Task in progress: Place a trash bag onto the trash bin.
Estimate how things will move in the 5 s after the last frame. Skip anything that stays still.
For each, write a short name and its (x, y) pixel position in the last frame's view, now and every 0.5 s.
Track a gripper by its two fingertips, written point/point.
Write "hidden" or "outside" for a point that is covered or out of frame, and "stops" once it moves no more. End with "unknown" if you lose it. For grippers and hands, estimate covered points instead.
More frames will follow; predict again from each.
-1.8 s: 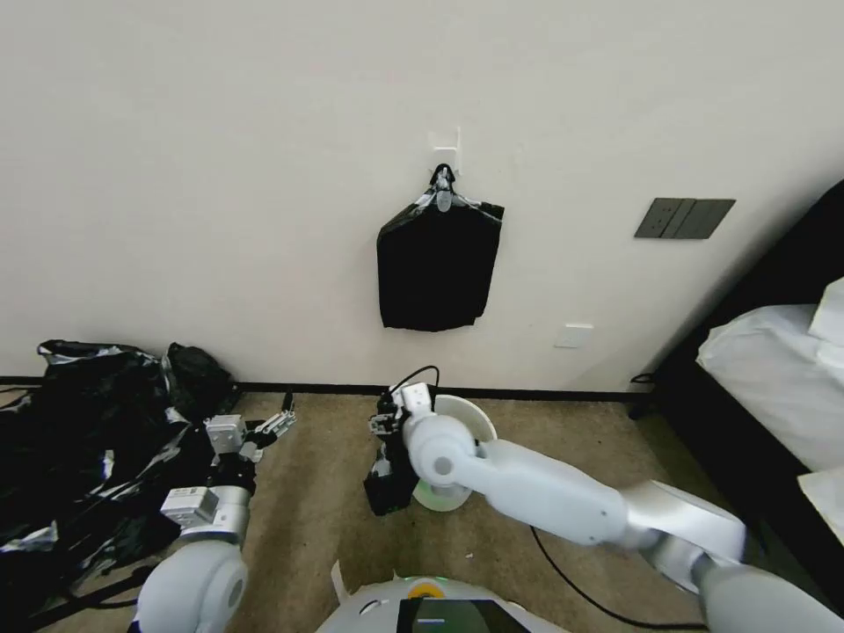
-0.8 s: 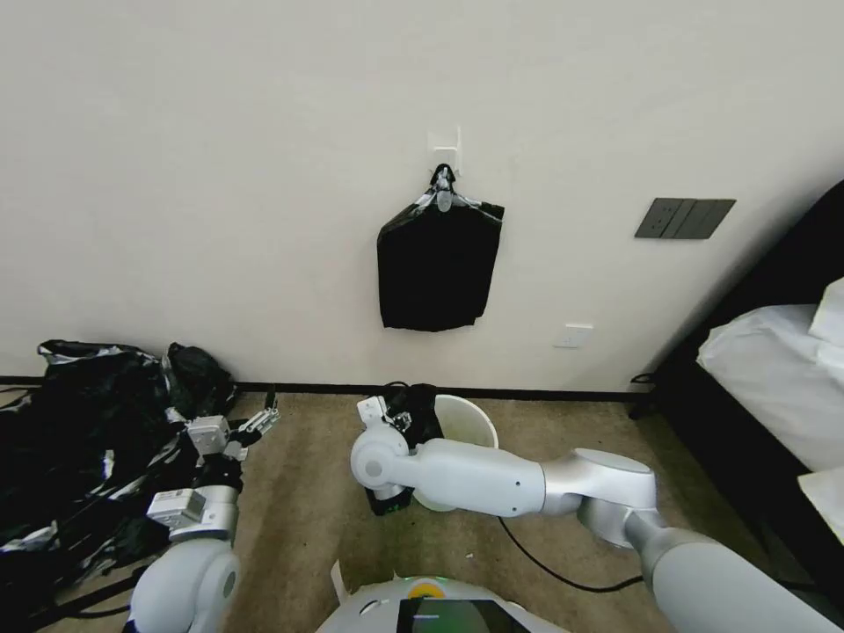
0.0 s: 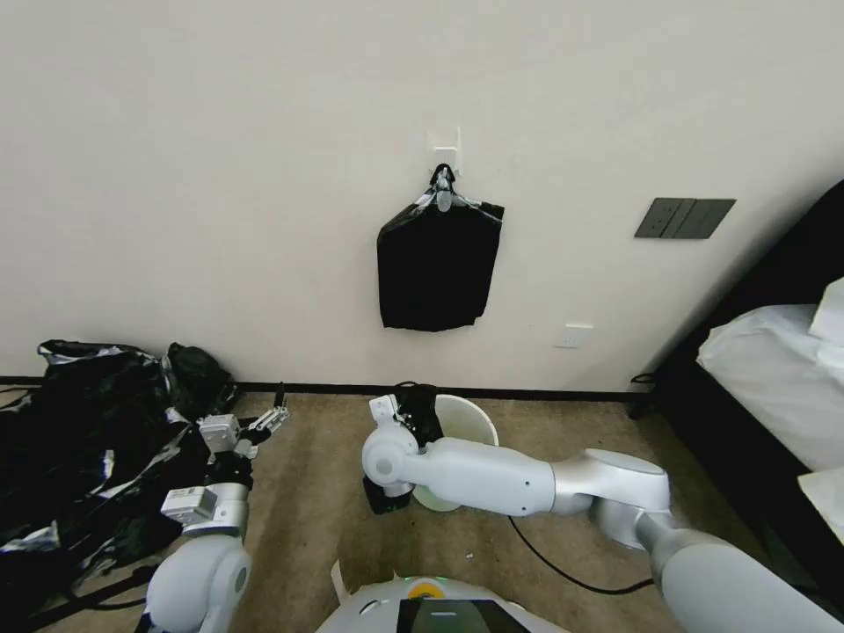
black trash bag: (401, 447) (405, 443) (407, 435) (407, 434) (409, 433) (411, 433) (416, 434) (419, 436) (427, 439) (431, 436) (430, 426)
pale green trash bin: (446, 451) (444, 451) (444, 451) (444, 451) (446, 451) (446, 451) (446, 451) (446, 451) (452, 453) (454, 451) (443, 428)
robot's left gripper: (226, 389)/(282, 382) (263, 391)/(313, 387) (334, 399)/(377, 402) (364, 405)/(402, 412) (385, 418)/(420, 421) (389, 407)/(424, 410) (395, 414)/(430, 419) (400, 421)/(436, 426) (412, 428)/(437, 431) (418, 433)/(423, 434) (406, 413)/(406, 413)
robot's right gripper: (397, 418)/(396, 418) (405, 406)/(405, 406) (427, 395)/(426, 395) (425, 397)/(425, 397) (433, 396)/(433, 396) (442, 401)/(442, 401) (451, 402)/(451, 402) (449, 407)/(449, 407) (451, 407)/(451, 407) (460, 404)/(459, 404) (466, 396)/(460, 398)

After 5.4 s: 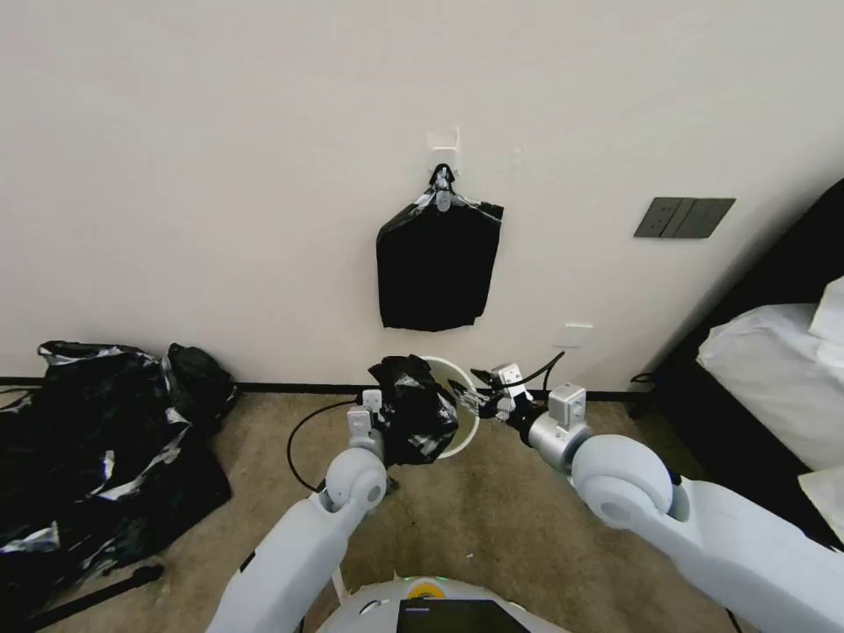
pale green trash bin: (426, 408) (418, 397) (417, 390) (419, 394) (421, 400) (420, 401) (417, 397) (422, 398) (429, 399) (431, 411) (437, 416)
robot's left gripper: (385, 395)/(385, 395) (378, 379)/(378, 379) (377, 371)/(377, 371) (378, 376)/(378, 377) (377, 384)/(378, 384) (373, 381)/(373, 381) (373, 378)/(373, 378) (379, 377)/(379, 377) (384, 374)/(384, 374) (392, 380)/(392, 380) (397, 384)/(398, 384)
robot's right gripper: (472, 368)/(449, 379) (463, 374)/(424, 391) (441, 374)/(421, 382) (437, 357)/(436, 357) (463, 345)/(463, 345) (479, 352)/(471, 354) (479, 357)/(451, 383) (464, 350)/(436, 390) (465, 348)/(443, 389) (440, 328)/(412, 368) (475, 326)/(437, 350)

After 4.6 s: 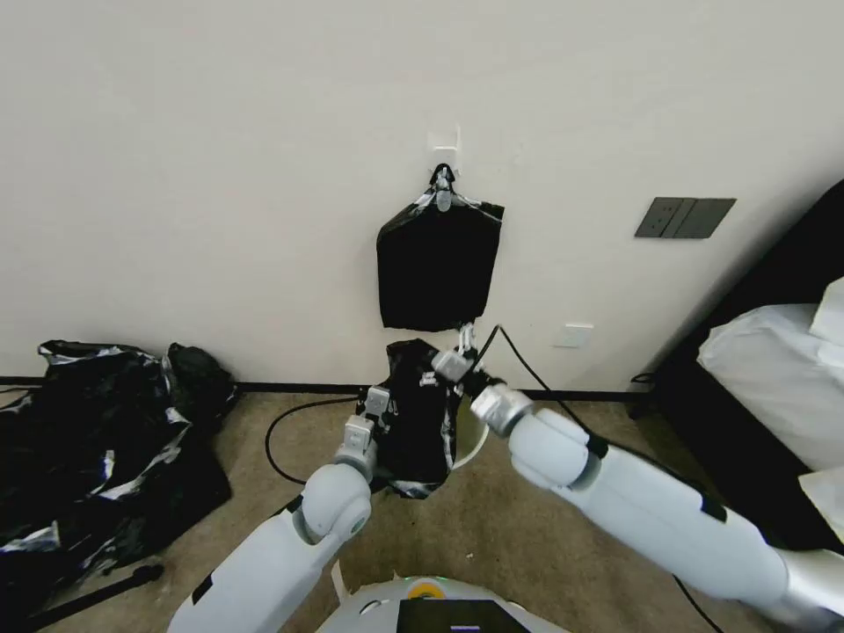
black trash bag: (414, 418) (419, 413) (424, 408) (424, 397) (423, 388) (420, 381) (418, 378) (418, 374) (421, 366) (420, 369) (420, 374)
pale green trash bin: (431, 414) (439, 416) (447, 419) (452, 412) (454, 401) (447, 390) (436, 384) (427, 377) (425, 369) (426, 373) (428, 377)
robot's left gripper: (392, 383)/(393, 383) (396, 381)/(397, 381) (404, 379)/(404, 379) (400, 371)/(400, 371) (397, 365)/(397, 366) (395, 365)/(395, 365) (390, 368)/(390, 368) (381, 353)/(381, 353) (384, 348)/(384, 348) (383, 352)/(383, 352) (375, 361)/(376, 361)
robot's right gripper: (444, 317)/(412, 356) (485, 335)/(448, 356) (495, 328)/(455, 336) (514, 338)/(477, 338) (522, 353)/(486, 350) (532, 339)/(499, 332) (534, 322)/(495, 316) (458, 377)/(421, 361) (452, 387)/(425, 370) (451, 385)/(443, 380) (470, 384)/(470, 384)

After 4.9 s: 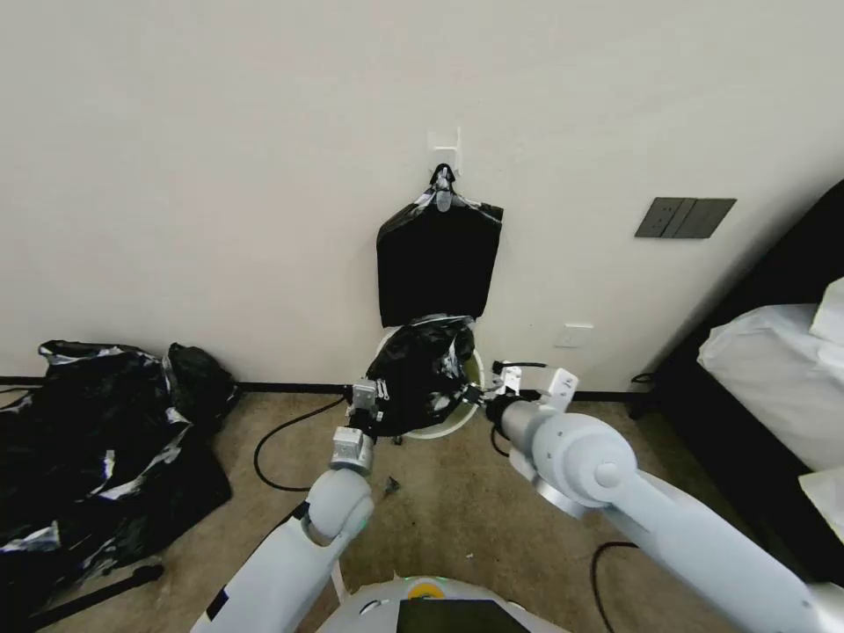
black trash bag: (419, 375) (424, 373) (431, 371) (434, 370) (434, 368) (429, 372) (430, 375) (439, 375) (438, 376) (435, 382) (425, 387)
robot's right gripper: (462, 384)/(462, 384) (484, 389)/(484, 389) (493, 386)/(492, 385) (485, 388)/(483, 388) (509, 380)/(491, 377) (526, 361)/(488, 355) (461, 371)/(425, 393) (448, 393)/(418, 414) (447, 404)/(432, 416) (434, 426)/(434, 426) (427, 451)/(427, 451)

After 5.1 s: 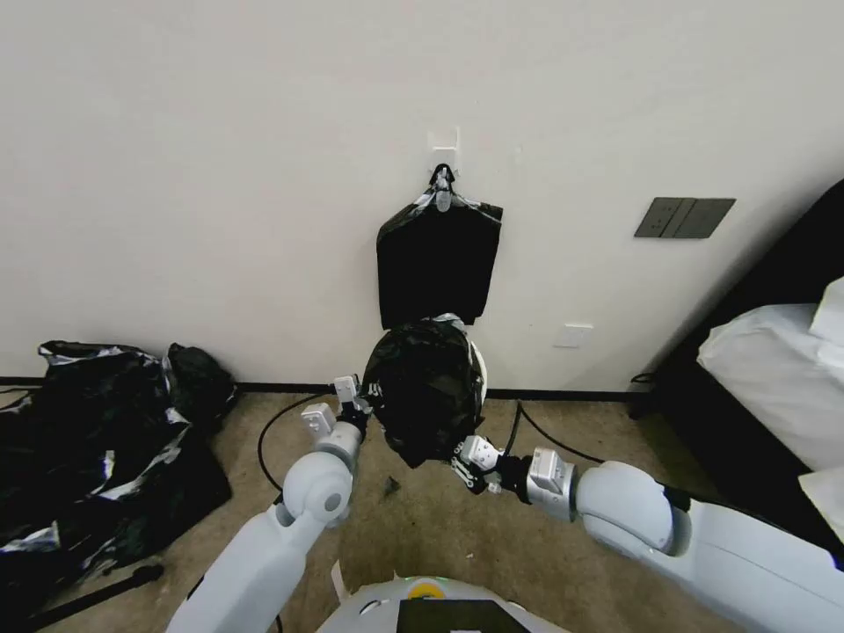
black trash bag: (423, 388) (421, 384) (419, 381) (415, 382) (415, 383) (415, 378) (415, 370) (417, 366) (423, 367) (428, 369) (433, 368)
robot's right gripper: (431, 450)/(431, 450) (451, 427)/(448, 434) (476, 398)/(460, 428) (510, 356)/(474, 388) (532, 320)/(489, 345) (495, 349)/(459, 352) (501, 357)/(469, 352) (490, 357)/(471, 354) (479, 354)/(477, 354) (499, 339)/(499, 339) (505, 352)/(505, 352)

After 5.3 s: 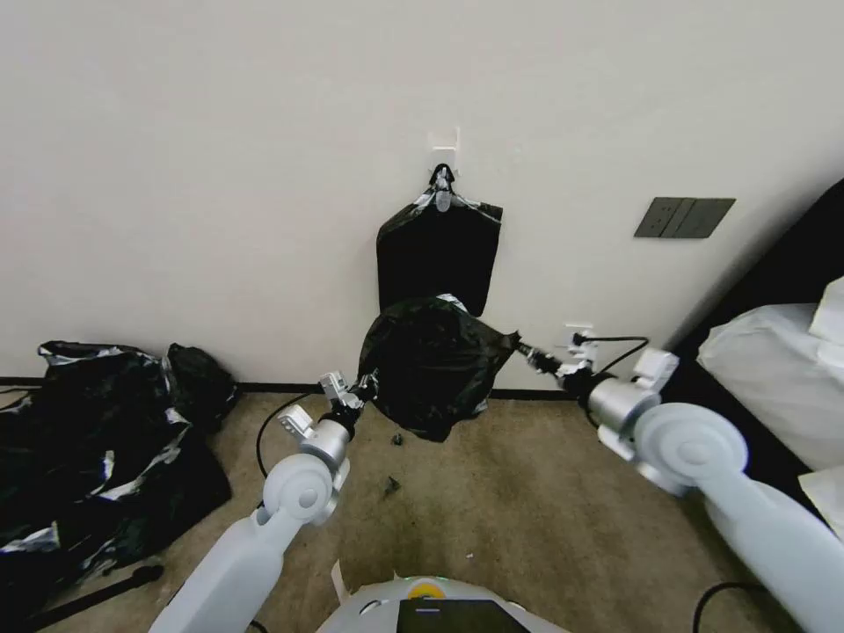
black trash bag: (433, 365) (437, 369) (436, 372) (436, 378) (439, 387) (442, 401) (450, 404) (456, 404) stops
pale green trash bin: (425, 365) (427, 368) (430, 370) (431, 375) (433, 384) (440, 399) (449, 404) stops
robot's left gripper: (379, 361)/(379, 361) (383, 364)/(383, 364) (385, 361)/(385, 361) (388, 357)/(388, 357) (383, 373)/(383, 373) (392, 381)/(393, 381) (400, 380)/(401, 380) stops
robot's right gripper: (522, 340)/(518, 339) (543, 333)/(524, 321) (517, 363)/(491, 346) (534, 370)/(505, 354) (557, 314)/(517, 305) (440, 387)/(414, 390) (426, 391)/(425, 390) (437, 388)/(436, 388) (448, 389)/(448, 389) stops

